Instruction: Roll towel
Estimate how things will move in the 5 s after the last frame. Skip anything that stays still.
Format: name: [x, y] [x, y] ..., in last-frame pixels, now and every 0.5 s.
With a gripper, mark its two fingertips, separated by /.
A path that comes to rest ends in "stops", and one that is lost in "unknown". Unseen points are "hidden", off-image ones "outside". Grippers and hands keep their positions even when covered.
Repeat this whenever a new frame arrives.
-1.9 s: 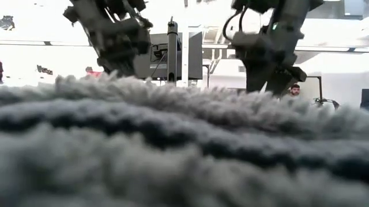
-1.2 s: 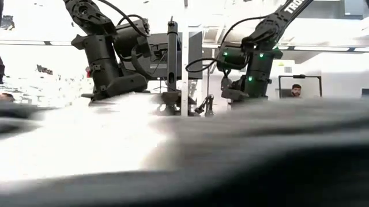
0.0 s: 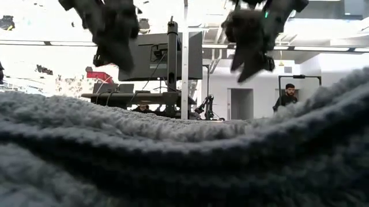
gray towel: [184, 155] [184, 155] [184, 155] [184, 155] [184, 155] [184, 155] [190, 151] [188, 150] [186, 152] [182, 154] [184, 103]
robot's left gripper: [133, 70]/[135, 65] [129, 20]/[125, 10] outside outside outside outside outside outside outside outside outside
robot's right gripper: [231, 73]/[237, 83] outside/[227, 19] outside outside outside outside outside outside outside outside outside

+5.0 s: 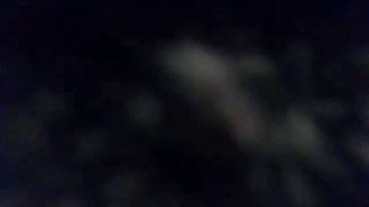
gray towel: [184, 103] [184, 103] [184, 103] [184, 103] [184, 103] [181, 101] [176, 97] [172, 95] [171, 97] stops
robot's right gripper: outside outside outside outside outside outside outside [252, 70]/[252, 70] [218, 75]/[218, 75] [219, 74]/[219, 74] [226, 75]/[226, 75]

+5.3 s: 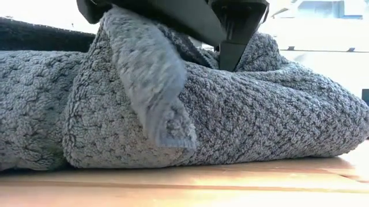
gray towel: [170, 99] [171, 100] [171, 103] [166, 99] [182, 95] [204, 93] [226, 90] [234, 89] [236, 103] [228, 115] [220, 115]
robot's left gripper: [213, 19]/outside outside [154, 82]/[106, 97] [72, 70]/[68, 70] outside outside outside outside outside outside [171, 10]/[171, 10]
robot's right gripper: [226, 76]/[226, 76] [232, 77]/[232, 77] [231, 77]/[231, 77] [232, 77]/[232, 77] [235, 45]/[235, 45] outside outside outside outside outside outside

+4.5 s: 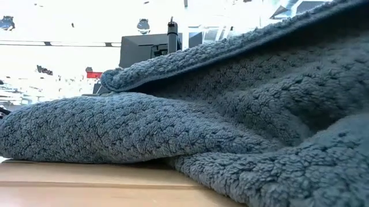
gray towel: [228, 115] [220, 115] [208, 115] [200, 114] [192, 112] [188, 118] [185, 125] [184, 126] [184, 126] [181, 128] [187, 122]
robot's left gripper: outside [171, 10]/[171, 10] [190, 55]/[190, 55] outside [189, 75]/[189, 75] outside outside [58, 67]/[59, 59] [78, 67]/[79, 59] [96, 71]/[99, 63] [96, 71]/[99, 64]
robot's right gripper: outside outside outside outside outside/[357, 36] outside outside/[327, 9] [315, 100]/[333, 114] [289, 127]/[305, 146] [251, 132]/[263, 151] [215, 83]/[216, 83]

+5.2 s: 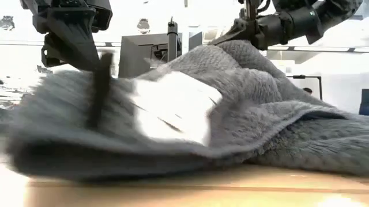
gray towel: [193, 118] [200, 123] [192, 124] [188, 126] [201, 127] [229, 104] [245, 96] [249, 108] [251, 114] stops
robot's left gripper: [96, 71]/[99, 64] [112, 55]/[114, 45] [79, 85]/[47, 85] [90, 112]/[51, 123] [151, 136]/[133, 155] [179, 94]/[179, 94] [184, 52]/[184, 52] [186, 90]/[186, 89] [190, 86]/[191, 79] [167, 114]/[168, 109] [151, 146]/[154, 143]
robot's right gripper: [209, 50]/[209, 50] [224, 81]/[224, 82] [232, 89]/[232, 89] [234, 90]/[234, 91] [238, 93]/[238, 94] [259, 109]/[259, 109] [292, 121]/[292, 121] [268, 122]/[271, 125] [238, 62]/[241, 78] [255, 104]/[266, 117] [243, 127]/[255, 141]

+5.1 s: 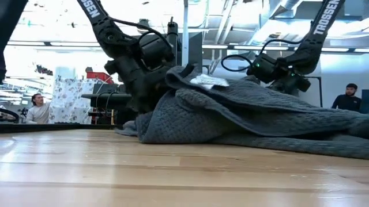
gray towel: [251, 117] [249, 93] [250, 78] [257, 89] [260, 88] [273, 84] [271, 88] [259, 91] [257, 94] [257, 97] [257, 100]
robot's left gripper: [162, 149]/[165, 146] [200, 130]/[202, 128] [215, 80]/[216, 80] [157, 32]/[157, 30] [155, 132]/[157, 132] [222, 130]/[224, 129] [154, 68]/[154, 66] [123, 51]/[123, 49] [133, 53]/[132, 51] [147, 48]/[148, 45] [159, 111]/[161, 109]
robot's right gripper: [236, 124]/[246, 139] [219, 73]/[219, 74] [229, 24]/[229, 24] [231, 35]/[231, 35] [229, 38]/[229, 39] outside [212, 9]/[214, 18] outside/[188, 20] [233, 50]/[242, 69] [263, 34]/[269, 48] [204, 83]/[208, 98]

